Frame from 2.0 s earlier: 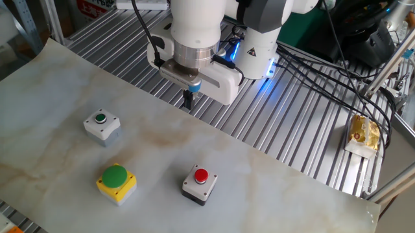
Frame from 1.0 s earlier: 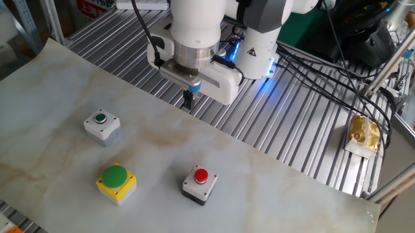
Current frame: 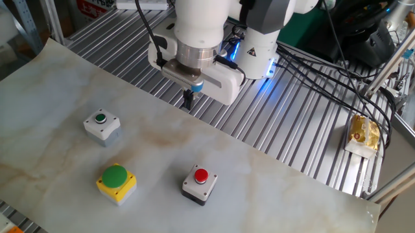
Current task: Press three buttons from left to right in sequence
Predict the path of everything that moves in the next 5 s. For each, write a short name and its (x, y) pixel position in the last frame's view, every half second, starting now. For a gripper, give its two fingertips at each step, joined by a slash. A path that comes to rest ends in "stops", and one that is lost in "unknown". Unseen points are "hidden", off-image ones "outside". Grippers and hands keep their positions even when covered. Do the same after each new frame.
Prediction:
gripper: (188, 107)/(188, 107) (183, 108)/(183, 108) (178, 107)/(178, 107) (170, 106)/(170, 106) (162, 105)/(162, 105) (153, 109)/(153, 109) (150, 110)/(150, 110) (150, 111)/(150, 111) (150, 111)/(150, 111) (150, 111)/(150, 111) (135, 104)/(163, 117)

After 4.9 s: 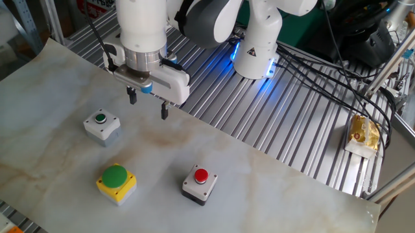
gripper: (136, 104)/(163, 117) (124, 107)/(151, 120) (111, 115)/(137, 127) (110, 117)/(135, 129) (108, 112)/(133, 124) (108, 112)/(133, 124) (110, 113)/(134, 127) stops

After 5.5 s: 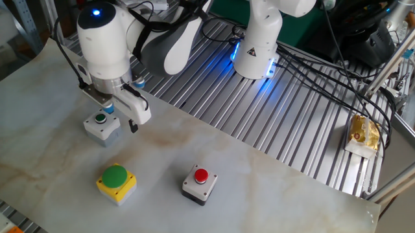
gripper: (113, 114)/(134, 130) (112, 115)/(134, 130) (107, 117)/(132, 129) (100, 119)/(127, 130) stops

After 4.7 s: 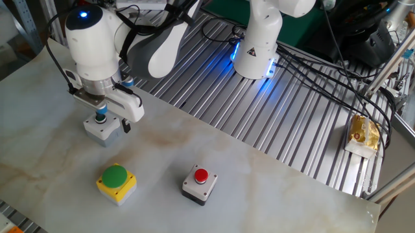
gripper: (103, 118)/(127, 130) (103, 118)/(127, 131) (103, 119)/(126, 131) (102, 119)/(126, 132) (102, 121)/(126, 133) (102, 121)/(125, 134) (103, 119)/(126, 131) (102, 110)/(126, 123) (105, 111)/(130, 124) stops

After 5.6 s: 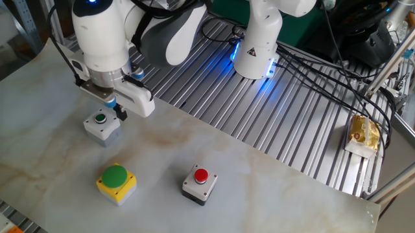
gripper: (109, 111)/(132, 124) (132, 127)/(132, 127) (144, 136)/(144, 136) (140, 136)/(140, 136) (135, 138)/(135, 138) (131, 140)/(131, 140) (130, 143)/(130, 143) (135, 142)/(135, 142) stops

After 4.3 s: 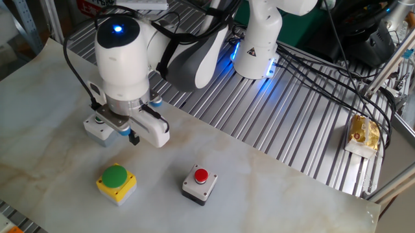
gripper: (135, 142)/(135, 142) (135, 142)/(135, 142) (134, 142)/(134, 142) (135, 142)/(135, 142) (134, 143)/(134, 143) (131, 153)/(131, 153) (130, 155)/(130, 155) (128, 158)/(128, 158) (128, 158)/(128, 158) (124, 159)/(124, 159) (124, 159)/(124, 159)

